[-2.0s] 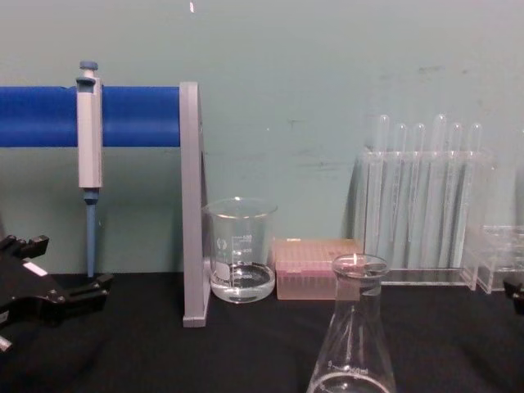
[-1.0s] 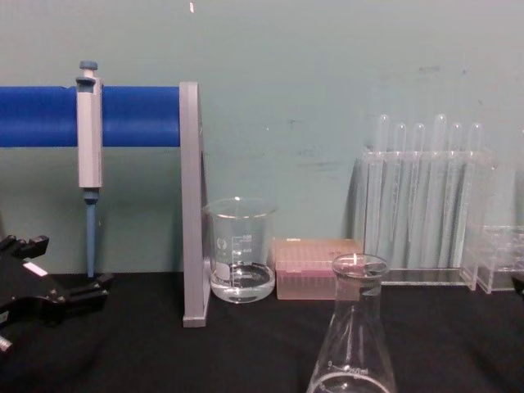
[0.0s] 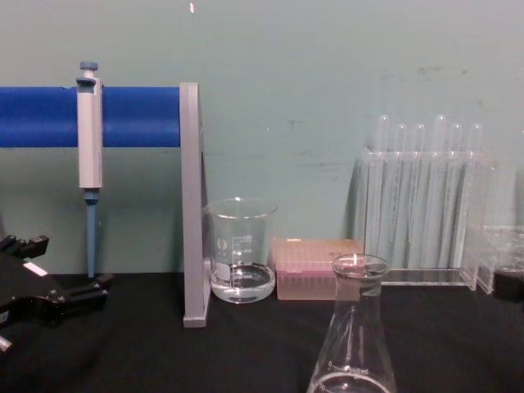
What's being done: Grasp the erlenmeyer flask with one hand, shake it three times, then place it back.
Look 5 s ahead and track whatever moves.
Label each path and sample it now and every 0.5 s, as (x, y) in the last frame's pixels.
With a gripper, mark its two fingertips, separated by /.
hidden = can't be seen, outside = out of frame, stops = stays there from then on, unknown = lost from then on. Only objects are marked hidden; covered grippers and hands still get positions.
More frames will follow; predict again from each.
robot's right gripper: (500, 282)/outside (436, 290)/(471, 257) (382, 309)/(414, 273) (357, 319)/(390, 283) (343, 317)/(376, 281) (335, 317)/(367, 280) (334, 323)/(365, 282) (334, 321)/(366, 281) (334, 321)/(366, 281) (334, 320)/(365, 282) (340, 311)/(358, 289)

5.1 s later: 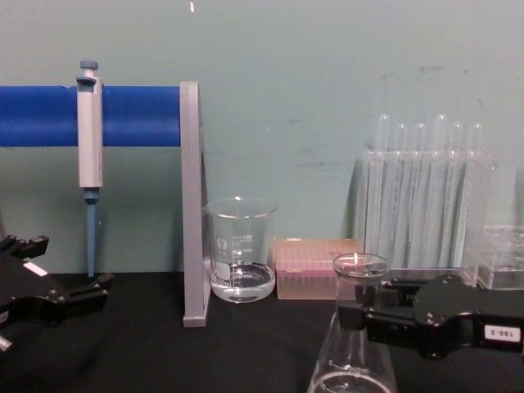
glass erlenmeyer flask: (354, 350) (354, 350) (355, 324) (404, 243) (450, 204) (444, 203) (382, 213) (312, 224) (333, 213) (432, 191) (452, 187)
robot's right gripper: (341, 309)/(357, 290) (342, 309)/(357, 291) (347, 282)/(363, 266) (398, 194)/(422, 184) (456, 151)/(484, 143) (452, 156)/(480, 147) (372, 161)/(396, 149) (303, 173)/(324, 157) (318, 162)/(339, 147) (431, 137)/(455, 127) (521, 142)/outside

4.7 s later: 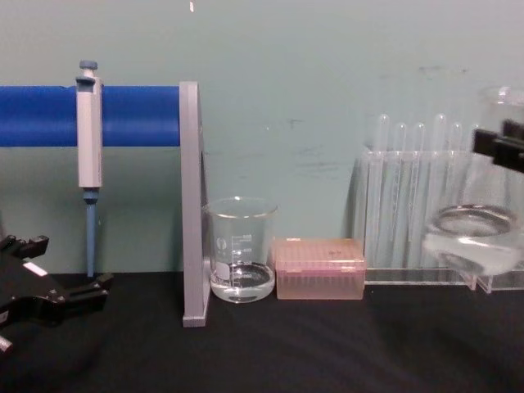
glass erlenmeyer flask: (484, 183) (430, 190) (376, 196) (340, 200) (373, 193) (438, 196) (460, 203) (399, 216) (351, 234) (341, 239) (342, 259)
robot's right gripper: (479, 137)/(504, 127) (514, 144)/outside (413, 144)/(435, 133) (321, 149)/(341, 137) (352, 145)/(372, 134) (460, 147)/(482, 138) (468, 155)/(490, 147) (395, 166)/(415, 157) (344, 184)/(363, 172) (337, 187)/(355, 175) (335, 201)/(353, 189)

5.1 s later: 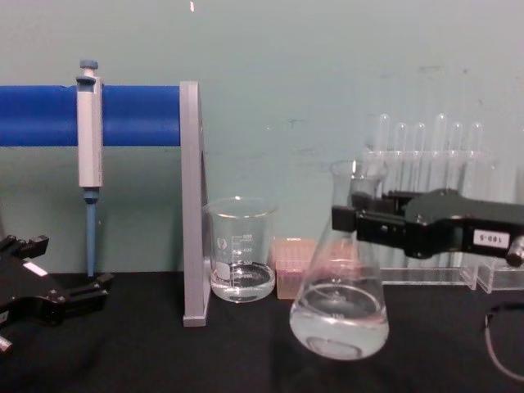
glass erlenmeyer flask: (342, 264) (344, 289) (345, 315) (346, 335) (346, 337) stops
robot's right gripper: (336, 210)/(354, 197) (337, 259)/(354, 245) (334, 281)/(351, 266) (333, 288)/(349, 273) (334, 291)/(350, 277) (334, 291)/(350, 277) (334, 291)/(350, 277) (331, 293)/(351, 275) (325, 301)/(360, 269) (325, 301)/(360, 269) (337, 312)/(370, 276)

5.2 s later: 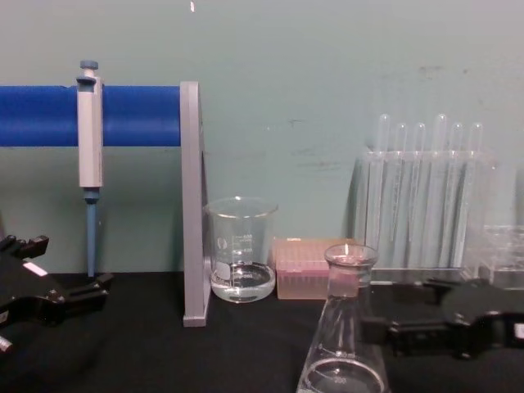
robot's right gripper: (358, 323)/(390, 286) (438, 303)/(478, 278) (453, 216)/(509, 201) (456, 250)/(517, 234) (460, 274)/(522, 260) stops

